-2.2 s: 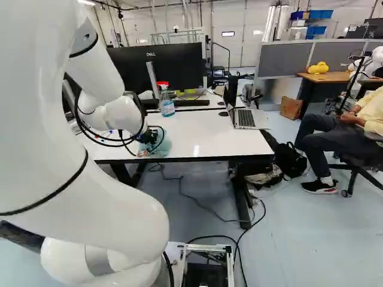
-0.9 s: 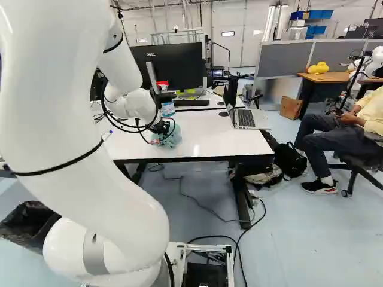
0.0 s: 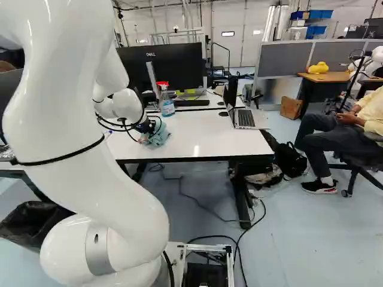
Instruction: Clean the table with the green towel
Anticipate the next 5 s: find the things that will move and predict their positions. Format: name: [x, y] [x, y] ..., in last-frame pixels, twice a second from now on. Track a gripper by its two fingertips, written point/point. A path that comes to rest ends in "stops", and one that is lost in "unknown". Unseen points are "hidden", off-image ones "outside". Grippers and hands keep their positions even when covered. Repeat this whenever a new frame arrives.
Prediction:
green towel: [156, 134] [150, 138] [148, 142] [154, 143] [159, 143] [160, 142] [164, 139] [168, 136] [174, 132] [177, 130] [177, 129]
robot's right gripper: [152, 135]/[154, 135] [146, 139]/[148, 139] [145, 144]/[146, 144] [152, 146]/[154, 145] [158, 143]/[160, 143] [157, 139]/[159, 138] [165, 131]/[167, 131] [171, 128]/[173, 128] [176, 123]/[177, 123] [178, 120]/[180, 120] [178, 120]/[180, 120]

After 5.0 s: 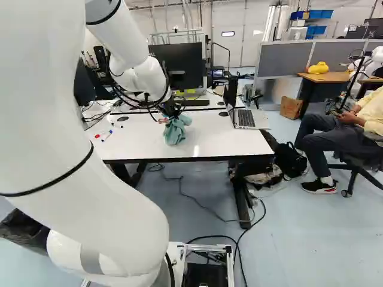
green towel: [177, 129] [169, 127] [163, 127] [158, 132] [155, 137] [155, 138] [155, 140] [155, 140] [154, 140] [154, 139] [160, 138]
robot's right gripper: [178, 120]/[180, 120] [171, 119]/[172, 119] [162, 117]/[164, 117] [157, 125]/[159, 124] [153, 131]/[155, 131] [155, 137]/[156, 137] [155, 139]/[157, 138] [155, 141]/[157, 141] [155, 142]/[157, 142] [153, 141]/[154, 140] [158, 136]/[160, 136]

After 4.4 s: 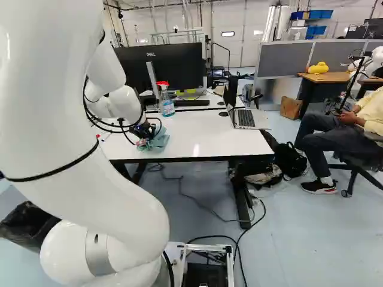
green towel: [153, 139] [159, 138] [165, 137] [164, 138] [157, 138] [155, 136] [158, 133] [159, 135] [160, 138] [156, 139] [154, 138]
robot's right gripper: [152, 142]/[154, 141] [157, 137]/[158, 137] [165, 136]/[167, 136] [163, 140]/[165, 140] [155, 141]/[157, 141] [152, 138]/[154, 138] [157, 134]/[159, 134] [164, 135]/[166, 135] [162, 140]/[164, 140] [153, 140]/[155, 140] [152, 138]/[154, 138]

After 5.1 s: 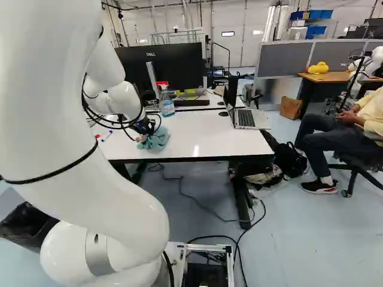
green towel: [154, 138] [153, 138] [155, 137] [163, 136] [170, 134] [175, 131] [176, 131] [181, 129] [186, 125] [191, 122] [194, 121]
robot's right gripper: [152, 137]/[154, 137] [151, 136]/[153, 136] [155, 130]/[157, 130] [165, 129]/[166, 129] [173, 126]/[174, 126] [178, 123]/[179, 123] [178, 123]/[180, 123] [183, 122]/[184, 122] [189, 118]/[190, 118] [193, 114]/[194, 114] [196, 111]/[197, 111]

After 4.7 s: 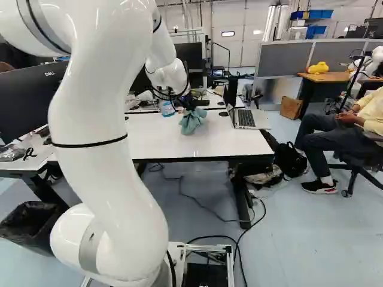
robot's right gripper: [194, 113]/[196, 113] [196, 109]/[198, 109] [196, 108]/[198, 108] [189, 107]/[206, 107] [187, 106]/[207, 107] [186, 107]/[206, 107] [185, 108]/[205, 109] [182, 110]/[203, 111] [177, 115]/[199, 116] [172, 123]/[196, 123] [168, 129]/[193, 130]

